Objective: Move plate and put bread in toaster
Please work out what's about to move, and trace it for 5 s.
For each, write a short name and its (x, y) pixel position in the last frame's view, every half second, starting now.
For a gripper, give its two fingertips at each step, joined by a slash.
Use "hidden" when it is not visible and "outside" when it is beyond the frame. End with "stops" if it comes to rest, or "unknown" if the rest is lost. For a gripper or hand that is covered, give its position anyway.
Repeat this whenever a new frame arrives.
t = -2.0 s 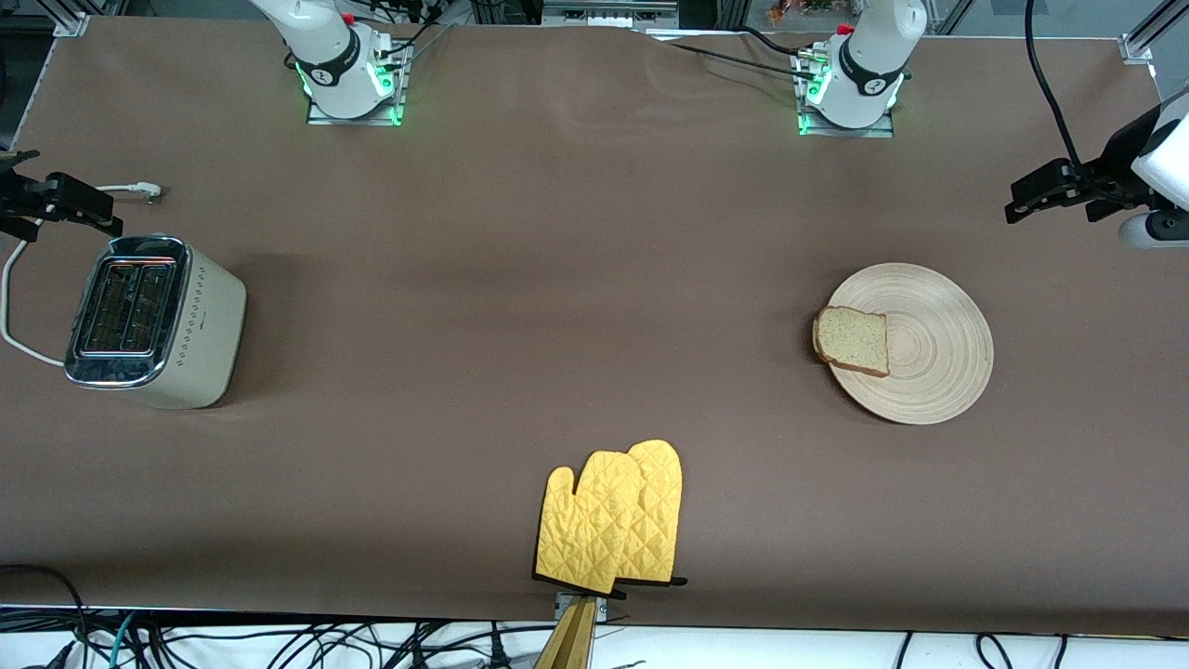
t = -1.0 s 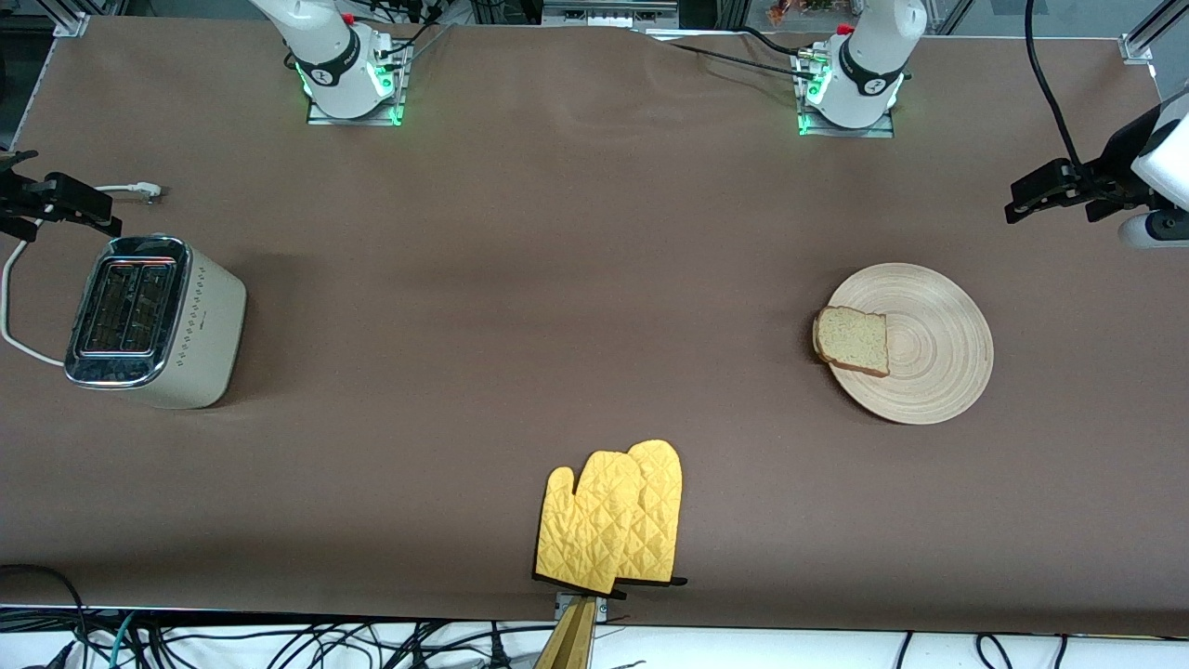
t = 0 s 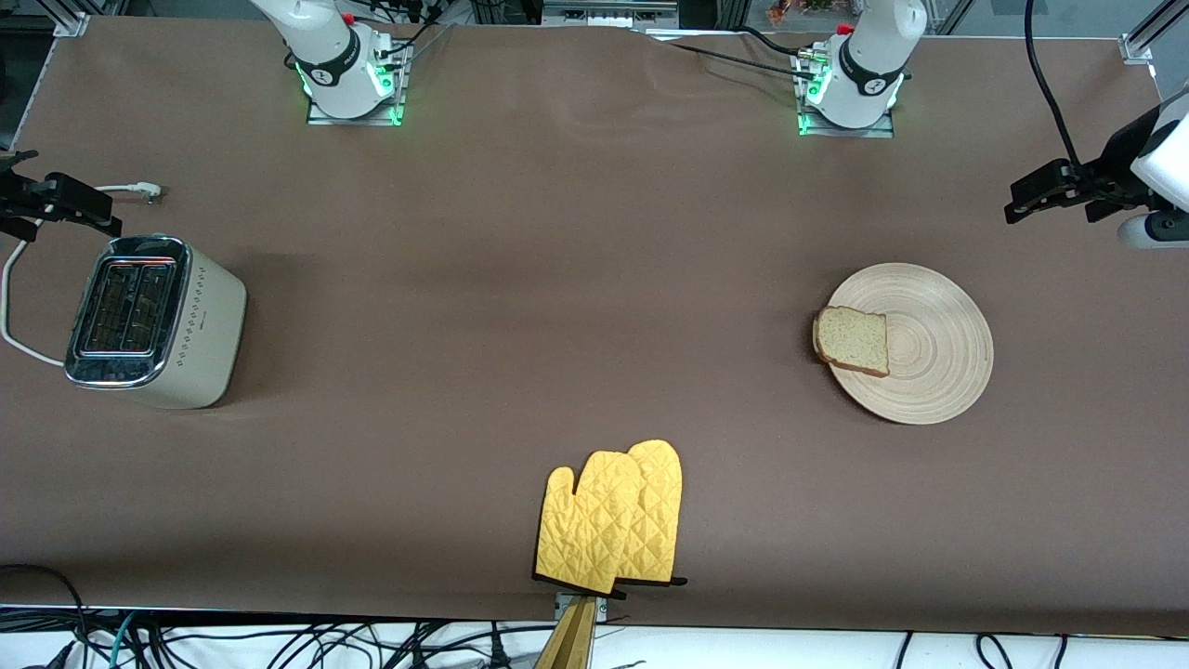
robot's left gripper: (1010, 215)/(1084, 213) (1010, 216)/(1084, 213) (1008, 215)/(1083, 213) (1007, 216)/(1081, 213) (1007, 216)/(1081, 213) (1007, 216)/(1081, 214) (1037, 265)/(1102, 261) (1057, 295)/(1101, 295) (1025, 316)/(1054, 326) (1009, 323)/(1024, 335) (990, 323)/(998, 338)

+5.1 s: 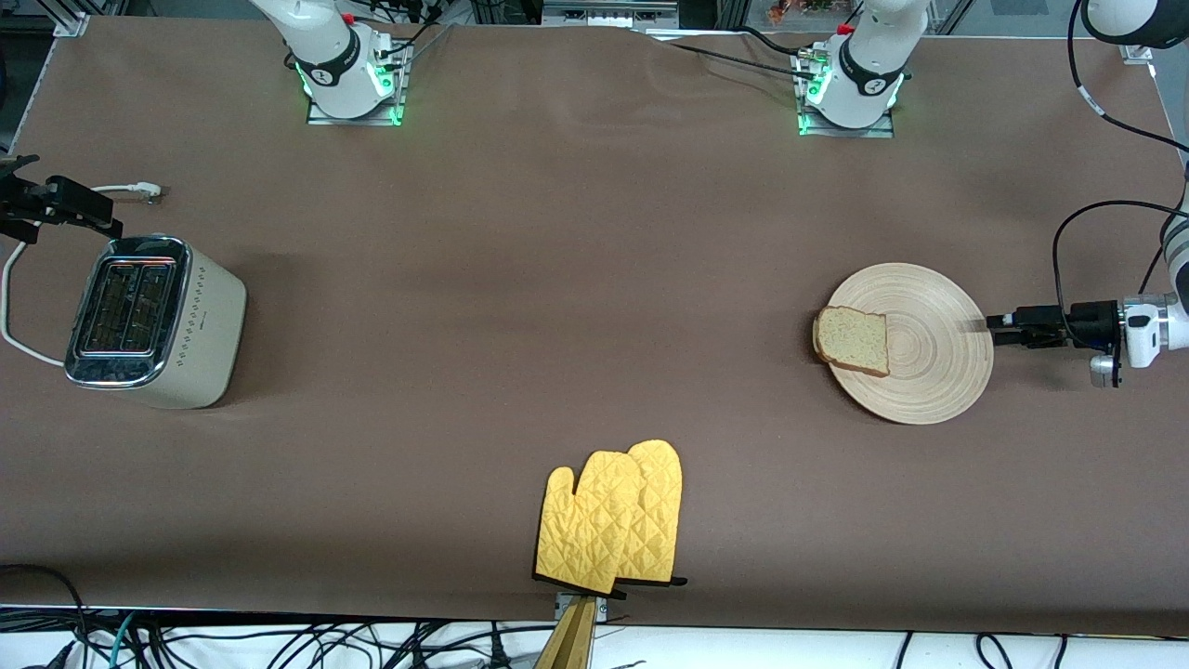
round wooden plate: (910, 344) (910, 344) (910, 344) (910, 343) (909, 342) (893, 343) (865, 349) (796, 357) (710, 366) (627, 371) (563, 339)
slice of bread: (851, 340) (851, 340) (851, 340) (853, 339) (856, 336) (841, 335) (812, 339) (743, 350) (657, 362) (573, 371) (514, 339)
robot's left gripper: (989, 323)/(996, 337) (979, 328)/(983, 340) (963, 330)/(965, 339) (958, 339)/(959, 342) (957, 341)/(958, 343) (948, 345)/(949, 347) (919, 353)/(919, 355) (888, 363)/(887, 365) (794, 379)/(795, 381) (683, 367)/(685, 368) (617, 333)/(619, 334)

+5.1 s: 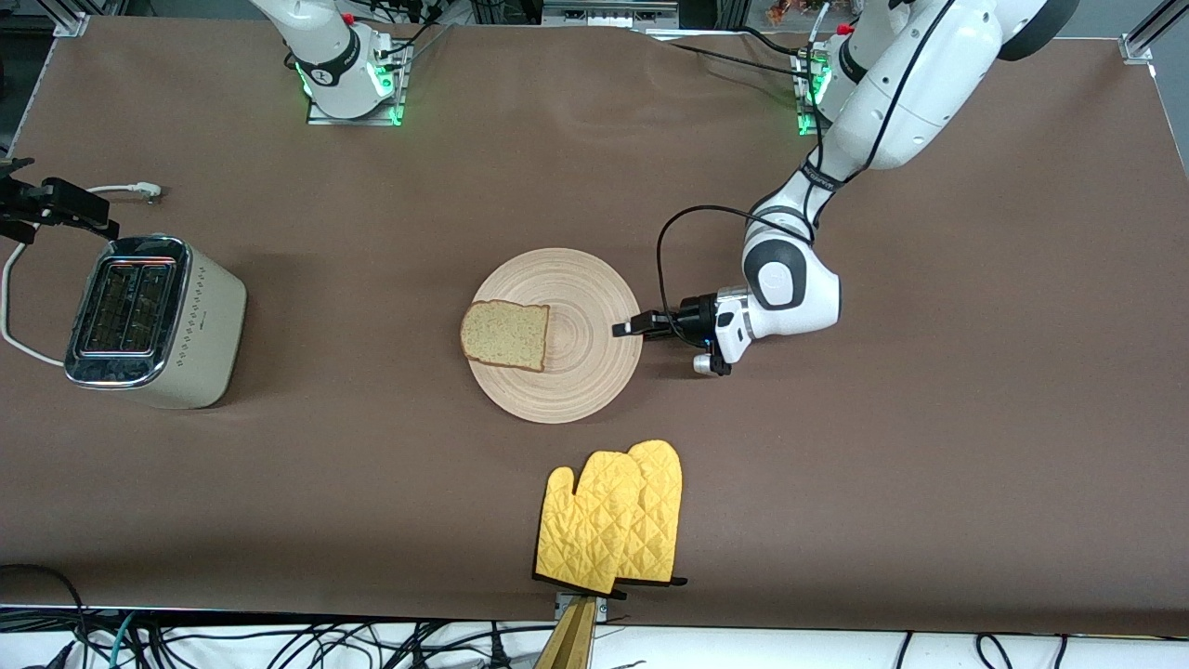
robot's left gripper: (614, 331)/(616, 332) (618, 336)/(621, 337) (621, 343)/(625, 343) (644, 361)/(659, 365) (741, 361)/(758, 370) (818, 321)/(858, 329) (889, 261)/(949, 262) (974, 223)/(1043, 216) (1004, 222)/(1076, 210) stops
robot's right gripper: (36, 234)/(113, 232) (36, 234)/(113, 232) (51, 241)/(126, 238) (108, 259)/(172, 253) (239, 305)/(288, 313) (361, 334)/(410, 343) (445, 332)/(491, 343) (455, 333)/(501, 344) (458, 328)/(504, 338) (462, 325)/(503, 334) (475, 327)/(493, 331)

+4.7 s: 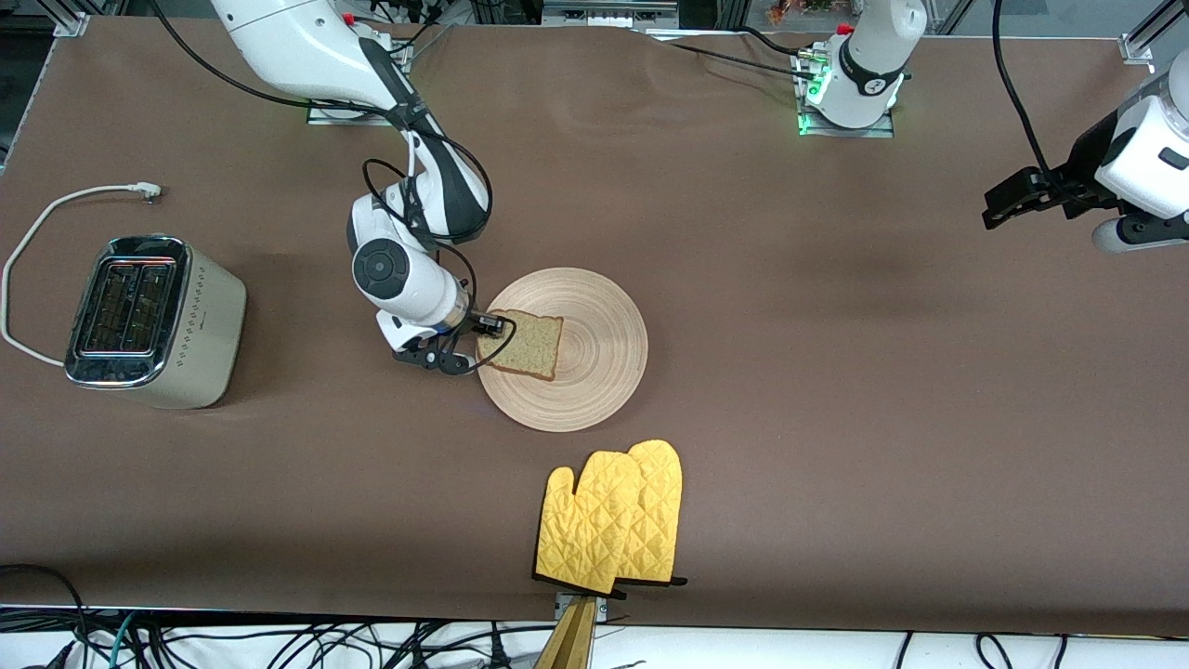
slice of bread: (520, 344) (516, 344) (511, 344) (505, 341) (443, 340) (347, 331) (207, 300) (109, 288) (49, 288) (49, 300) (63, 310)
robot's left gripper: (989, 221)/(1062, 210) (1000, 223)/(1073, 211) (1009, 225)/(1083, 214) (1005, 236)/(1079, 225) (1022, 236)/(1097, 224) stops
robot's right gripper: (470, 327)/(498, 333) (475, 328)/(489, 331) (477, 329)/(483, 330) (475, 325)/(480, 325) (435, 330)/(439, 331) (314, 313)/(319, 313) (143, 277)/(149, 277) (25, 258)/(32, 259) outside outside outside/(3, 288)

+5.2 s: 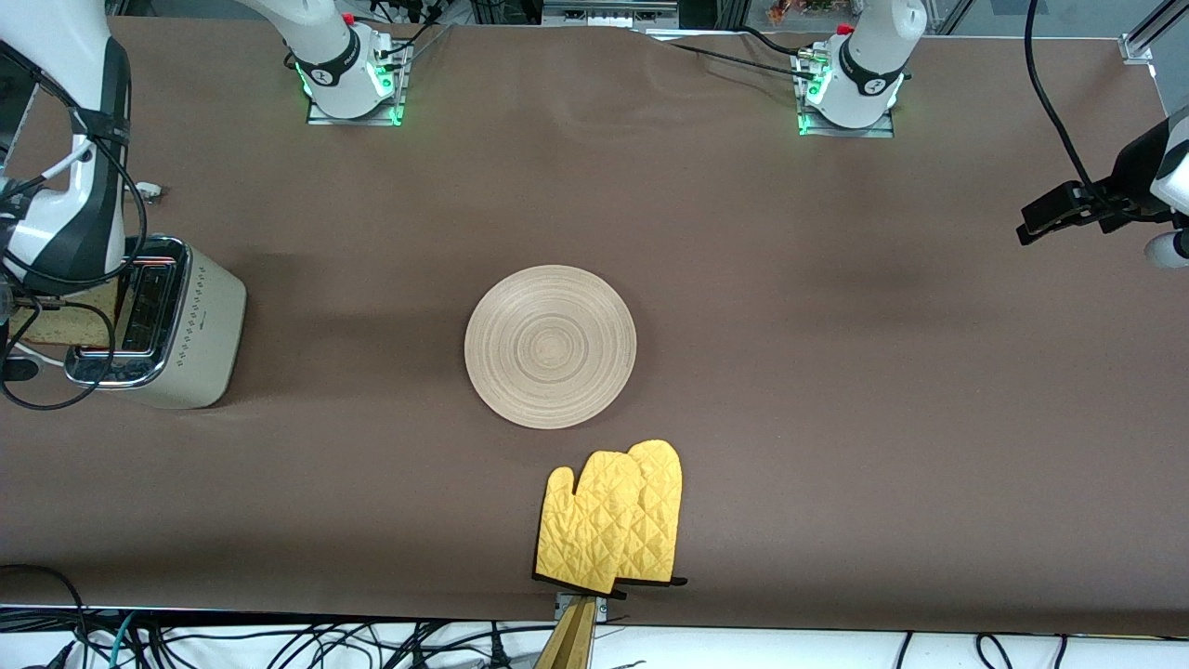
slice of bread: (69, 312) (79, 314) (89, 316) (95, 315) stops
robot's left gripper: (1023, 236)/(1098, 225) (1023, 236)/(1098, 225) (1023, 236)/(1098, 225) (1024, 236)/(1099, 225) (1054, 236)/(1129, 221) (1054, 236)/(1129, 221) (1067, 236)/(1142, 220) (1070, 235)/(1145, 219) stops
robot's right gripper: (9, 291)/(15, 291) (27, 295)/(33, 295) (41, 298)/(47, 299) (63, 300)/(69, 300) (87, 303)/(95, 304) (40, 307)/(104, 314) (9, 280)/(94, 287) (108, 281)/(186, 276) (161, 272)/(234, 261) (91, 258)/(166, 248) (46, 208)/(123, 204)

